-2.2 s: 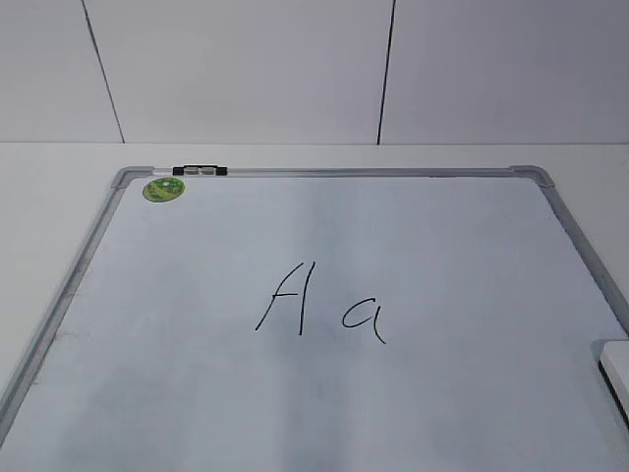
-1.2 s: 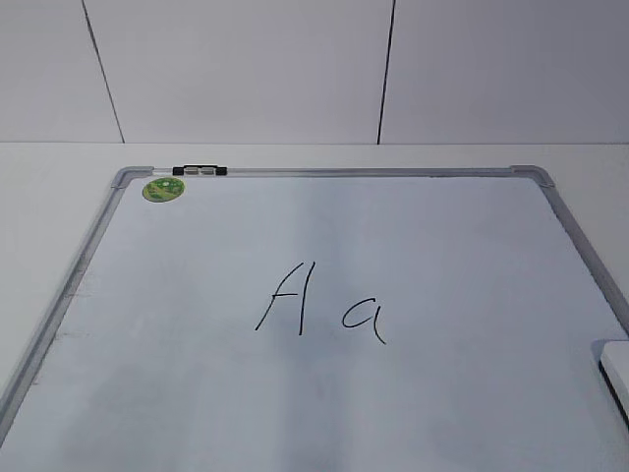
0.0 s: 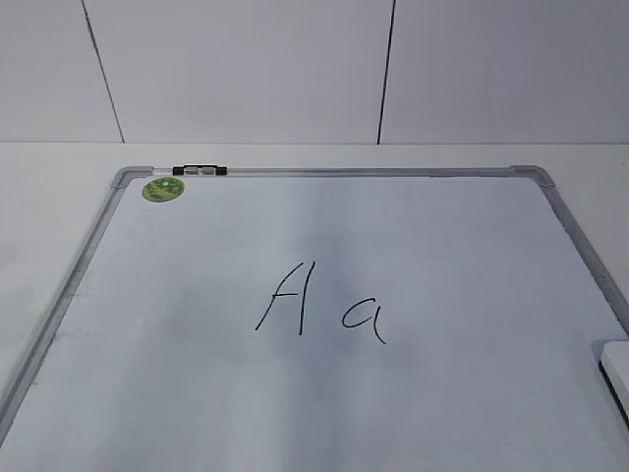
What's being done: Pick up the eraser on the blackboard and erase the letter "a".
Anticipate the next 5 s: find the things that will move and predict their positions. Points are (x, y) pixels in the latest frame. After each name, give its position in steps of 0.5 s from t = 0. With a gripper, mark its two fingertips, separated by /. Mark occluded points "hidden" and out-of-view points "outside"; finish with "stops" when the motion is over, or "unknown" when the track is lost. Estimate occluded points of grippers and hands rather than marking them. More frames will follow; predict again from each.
left gripper: outside outside outside outside (11, 264)/(0, 264) (14, 267)/(0, 267) (24, 272)/(0, 272) (42, 287)/(9, 287) (66, 308)/(24, 309) (83, 324)/(34, 326) (83, 326)/(32, 327)

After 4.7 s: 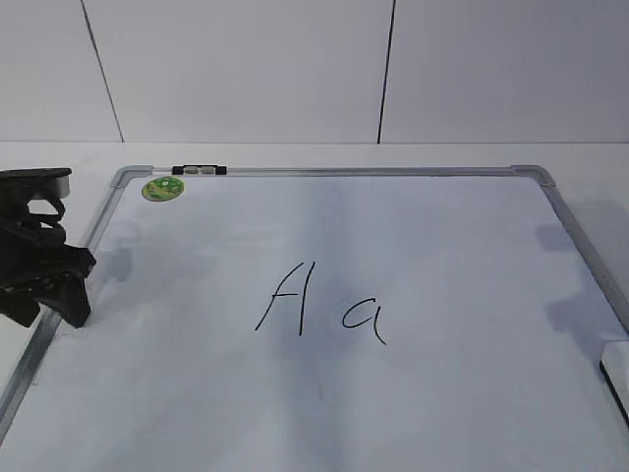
left gripper: (80, 324)/(28, 325) (84, 326)/(34, 328) (80, 326)/(37, 326) (67, 325)/(42, 326) stops
right gripper: outside outside outside outside outside outside (627, 436)/(627, 428) (627, 439)/(627, 431) (627, 440)/(627, 430) (626, 426)/(627, 416) (621, 405)/(627, 395)

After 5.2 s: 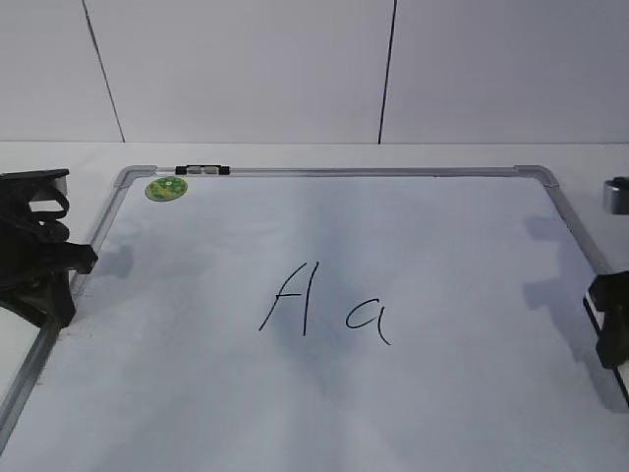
white eraser: (623, 344) (555, 310) (445, 291) (423, 313) (396, 324) (394, 322) (408, 313) (408, 312) (383, 328) (378, 332) (393, 323)
right gripper: (608, 367)/(627, 356) (518, 322)/(597, 307) (411, 306)/(479, 278) (392, 328)/(454, 299) (367, 341)/(425, 304) (365, 339)/(421, 301) (379, 328)/(436, 295) (379, 327)/(437, 296) (354, 343)/(413, 308) (348, 347)/(406, 312) (364, 338)/(423, 304)

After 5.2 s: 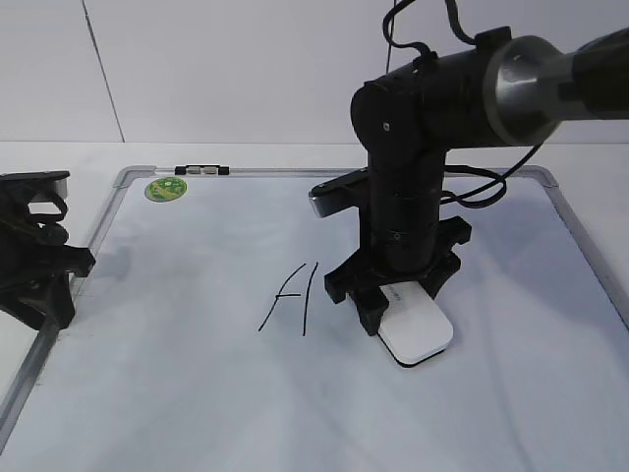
white eraser: (401, 319) (450, 293) (500, 272) (548, 262) (574, 266) (595, 279) (602, 274) (602, 274) (603, 275) (599, 280) (592, 286)
right gripper: (371, 333)/(431, 300) (419, 307)/(482, 280) (467, 284)/(534, 264) (513, 272)/(585, 261) (538, 277)/(611, 267) (556, 290)/(627, 279) (563, 285)/(627, 274) (566, 285)/(627, 274) (567, 286)/(627, 275) (565, 292)/(627, 280) (562, 298)/(627, 285)

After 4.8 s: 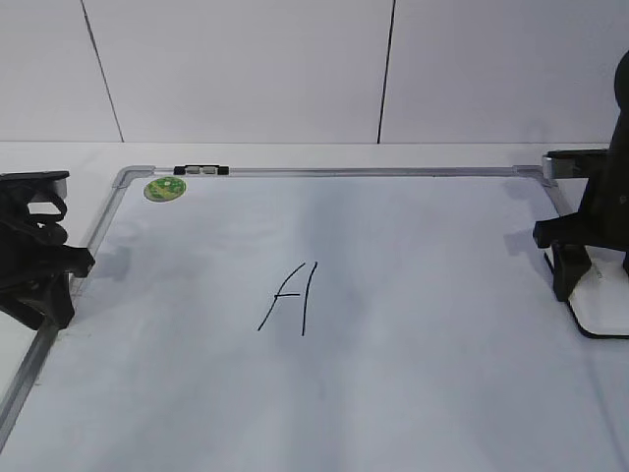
left gripper: (64, 327)/(39, 329) (64, 327)/(39, 329) (64, 327)/(39, 329) (64, 327)/(37, 329) (64, 327)/(27, 328) (66, 321)/(16, 320) (65, 272)/(0, 272) (33, 165)/(0, 165) outside outside outside
right gripper: (562, 299)/(627, 285) (560, 298)/(627, 284) (556, 298)/(627, 285) (557, 284)/(627, 271) (566, 221)/(627, 211) (577, 162)/(627, 153) (593, 112)/(627, 104) (599, 53)/(627, 44) outside outside outside

